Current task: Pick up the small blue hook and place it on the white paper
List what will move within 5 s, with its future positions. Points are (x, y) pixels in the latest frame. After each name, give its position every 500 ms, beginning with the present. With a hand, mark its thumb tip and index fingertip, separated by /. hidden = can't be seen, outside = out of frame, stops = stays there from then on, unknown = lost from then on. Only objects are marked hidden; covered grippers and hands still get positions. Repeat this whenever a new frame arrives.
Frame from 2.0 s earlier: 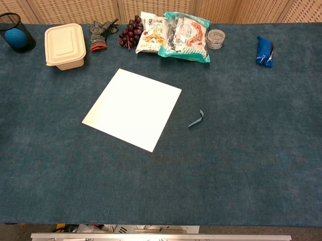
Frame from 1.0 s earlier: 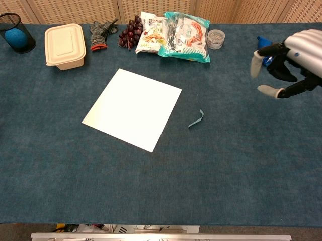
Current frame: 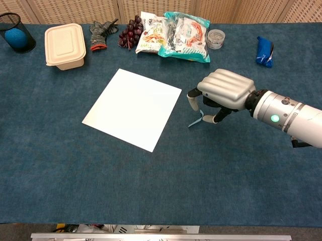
small light blue strip (hook): (198, 119) (198, 119) (198, 119) (197, 119) (195, 118) (192, 113) (157, 101) (141, 106) (141, 111) (141, 116) (142, 115)
right robot hand: (203, 118)/(196, 110) (200, 125)/(194, 117) (197, 124)/(193, 118) (195, 124)/(192, 120) (193, 120)/(191, 118) (191, 115)/(191, 113) (155, 103)/(155, 100) (139, 107)/(140, 105) (138, 112)/(139, 109) (138, 117)/(138, 112) (144, 120)/(141, 110)

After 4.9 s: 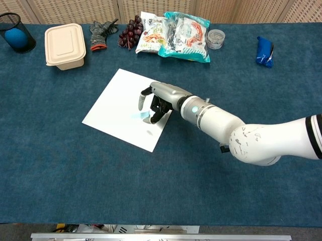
small light blue strip (hook): (141, 115) (142, 115) (144, 115) (145, 114) (148, 112) (150, 112) (151, 112) (150, 112) (148, 112) stops
right robot hand: (143, 120)/(140, 110) (151, 121)/(148, 112) (155, 102)/(151, 108) (158, 99)/(153, 111) (160, 103)/(157, 117) (161, 105)/(157, 117) (159, 103)/(155, 115) (159, 102)/(155, 115) (157, 102)/(154, 114) (156, 104)/(152, 116) (156, 106)/(153, 118)

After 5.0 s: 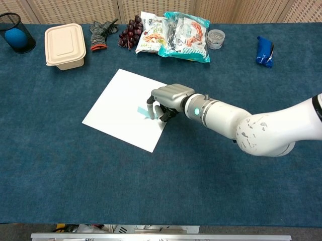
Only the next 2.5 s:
right robot hand: (156, 106)/(153, 118) (160, 105)/(156, 118) (163, 104)/(159, 116) (165, 100)/(160, 113) (190, 71)/(182, 82) (289, 69)/(286, 53)

